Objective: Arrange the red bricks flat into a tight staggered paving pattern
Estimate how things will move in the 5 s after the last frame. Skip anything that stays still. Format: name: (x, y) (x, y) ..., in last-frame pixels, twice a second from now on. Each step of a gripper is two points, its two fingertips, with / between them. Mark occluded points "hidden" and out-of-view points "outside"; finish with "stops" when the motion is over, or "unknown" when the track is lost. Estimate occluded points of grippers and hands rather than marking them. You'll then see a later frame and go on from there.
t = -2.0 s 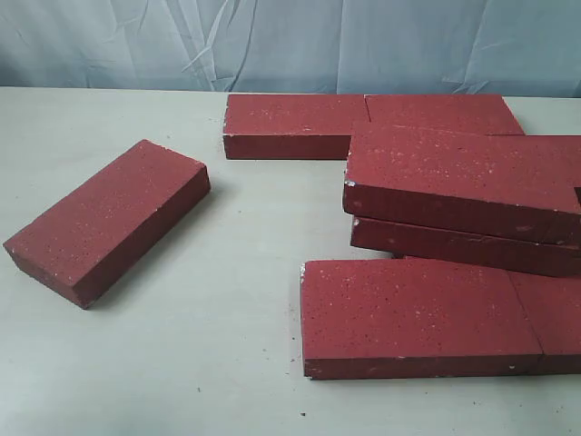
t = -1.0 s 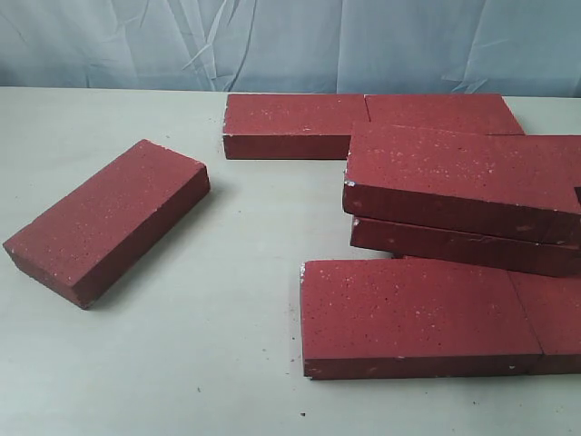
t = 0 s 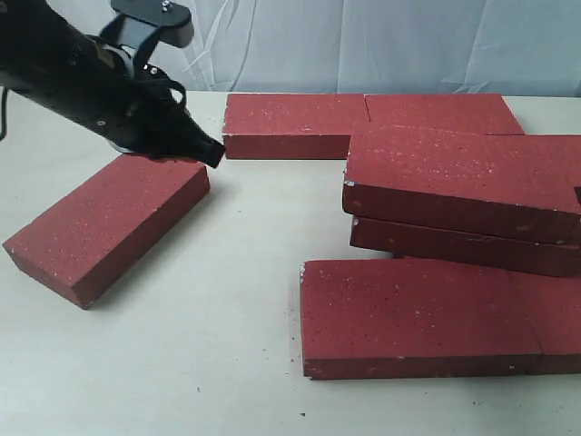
red brick: (463, 183) (463, 183) (463, 183) (463, 183) (461, 180) (413, 141) (316, 117) (254, 144) (257, 149) (253, 177) (253, 177)
robot's left gripper: (198, 156)/(199, 156) (265, 174)/(266, 174) (317, 192)/(318, 192) (338, 197)/(338, 198) (343, 186)/(344, 187) (319, 160)/(319, 160) (183, 138)/(183, 139) (160, 163)/(160, 164) (157, 166)/(157, 166) (138, 161)/(139, 161) (132, 145)/(133, 145)
robot's right gripper: outside outside outside (573, 204)/(573, 204) (564, 199)/(564, 199) (550, 152)/(550, 152) (394, 122)/(394, 122) (345, 152)/(345, 152) (352, 158)/(352, 158) (336, 160)/(336, 160) (378, 141)/(378, 141)

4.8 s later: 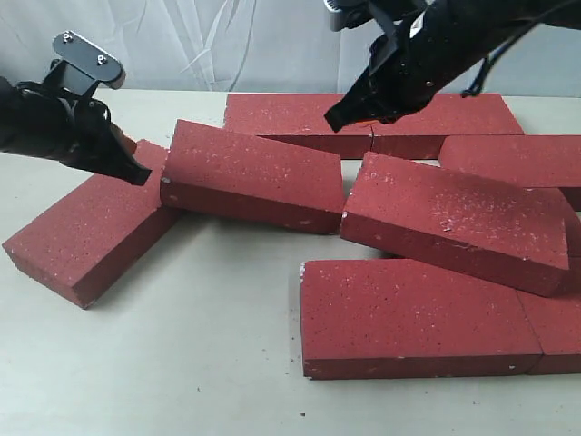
red brick: (253, 177) (253, 177) (261, 178) (261, 178) (261, 178) (261, 178) (267, 180) (275, 182) (281, 184) (278, 183) (269, 180)
red brick: (107, 221) (107, 221) (107, 221) (107, 221) (107, 221) (107, 221) (107, 221) (107, 221) (107, 221) (105, 217) (100, 208)
red brick: (457, 223) (457, 223) (457, 223) (457, 223) (508, 221) (547, 216) stops
robot's left gripper: (133, 150)/(134, 150) (153, 151)/(153, 152) (172, 160)/(172, 160) (172, 160)/(173, 160) (172, 160)/(173, 160) (172, 160)/(173, 160) (176, 163)/(177, 163) (188, 174)/(188, 174) (153, 153)/(153, 153) (170, 214)/(170, 214) (168, 187)/(168, 187)
robot's right gripper: (357, 120)/(357, 120) (390, 162)/(390, 162) (347, 179)/(347, 179) (318, 223)/(318, 223) (382, 205)/(382, 205) (442, 185)/(442, 185) (425, 163)/(425, 163) (329, 213)/(329, 213) (341, 202)/(341, 202) stops

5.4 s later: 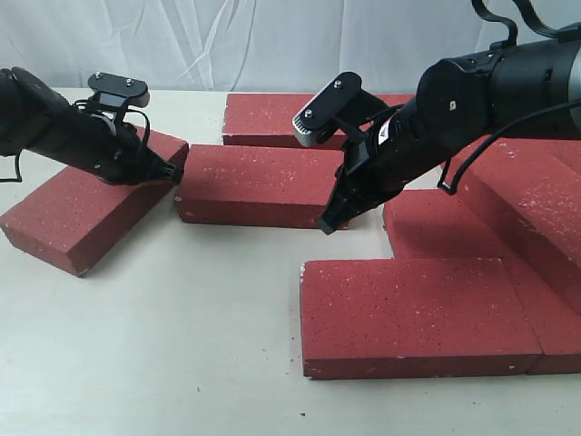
red brick: (265, 186) (265, 186) (269, 186) (272, 186) (285, 186) (296, 186) stops
robot's left gripper: (161, 176)/(162, 176) (174, 179)/(175, 179) (180, 180)/(180, 180) (185, 190)/(186, 190) (191, 191)/(191, 191) (203, 191)/(203, 191) (198, 199)/(198, 199) (209, 204)/(209, 204) (209, 203)/(210, 203) (201, 186)/(201, 186) (186, 183)/(187, 183)
robot's right gripper: (339, 198)/(339, 198) (341, 199)/(341, 199) (322, 231)/(322, 231) (321, 229)/(321, 229) (330, 217)/(330, 217) (331, 207)/(331, 207) (340, 234)/(340, 234) (332, 219)/(332, 219) (328, 204)/(328, 204) (304, 228)/(305, 228) (257, 230)/(257, 230)

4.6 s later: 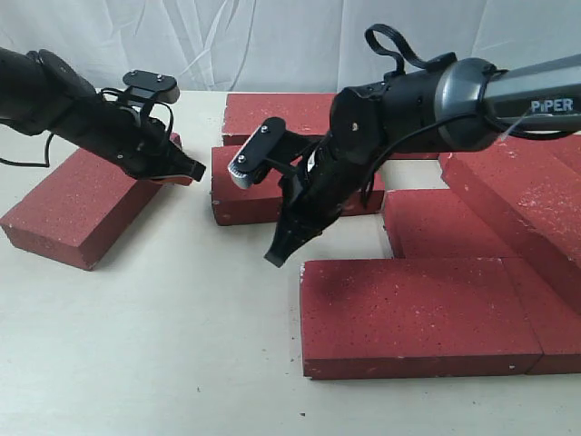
red brick: (297, 182) (297, 182) (295, 177) (295, 175) (295, 174) (296, 174) (303, 174) (306, 174) (313, 175) (313, 175) (324, 176)
red brick: (93, 195) (93, 195) (93, 195) (93, 195) (93, 195) (93, 195) (94, 193) (98, 191) (103, 189) stops
robot's left gripper: (192, 180)/(193, 180) (186, 183)/(187, 183) (186, 183)/(186, 183) (186, 182)/(187, 182) (187, 181)/(188, 181) (196, 192)/(196, 192) (219, 198)/(219, 198) (223, 200)/(223, 200) (223, 197)/(224, 198) (217, 178)/(218, 178) (237, 183)/(237, 183)
robot's right gripper: (290, 233)/(290, 233) (254, 228)/(254, 228) (253, 207)/(253, 207) (257, 201)/(257, 201) (272, 198)/(272, 198) (348, 214)/(348, 214) (342, 207)/(342, 207) (342, 215)/(342, 215) (339, 207)/(339, 207) (348, 213)/(348, 213) (348, 213)/(348, 213)

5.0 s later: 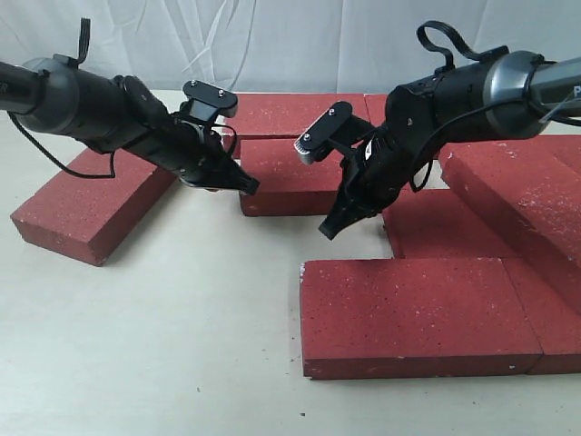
red brick: (324, 176) (325, 176) (328, 175) (330, 175) (331, 175) (337, 175) (353, 175) (363, 175) (369, 175) (373, 175) (375, 175)
robot's left gripper: (237, 183)/(237, 183) (235, 186)/(235, 186) (232, 182)/(232, 182) (238, 180)/(239, 180) (221, 178)/(221, 178) (245, 185)/(246, 185) (270, 188)/(270, 188) (276, 186)/(277, 186) (283, 181)/(284, 181) (292, 182)/(292, 182) (293, 180)/(293, 180)
robot's right gripper: (348, 213)/(348, 213) (358, 194)/(358, 194) (384, 177)/(384, 177) (417, 170)/(417, 170) (365, 200)/(365, 200) (361, 179)/(361, 179) (361, 170)/(361, 170) stops

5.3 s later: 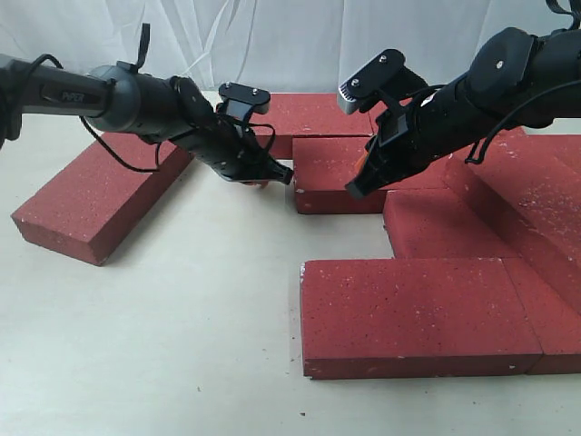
red brick: (103, 189) (103, 189) (103, 189) (103, 189) (106, 193) (111, 201) (115, 210) (112, 215) (107, 220) (104, 225) (106, 225)
robot's left gripper: (270, 180)/(270, 180) (210, 116)/(210, 116) (74, 101)/(74, 101) (90, 121)/(90, 121) (127, 132)/(128, 132) (154, 141)/(154, 141) (168, 149)/(168, 149) (178, 178)/(178, 178) (76, 145)/(77, 145) outside (30, 221)/(30, 221)

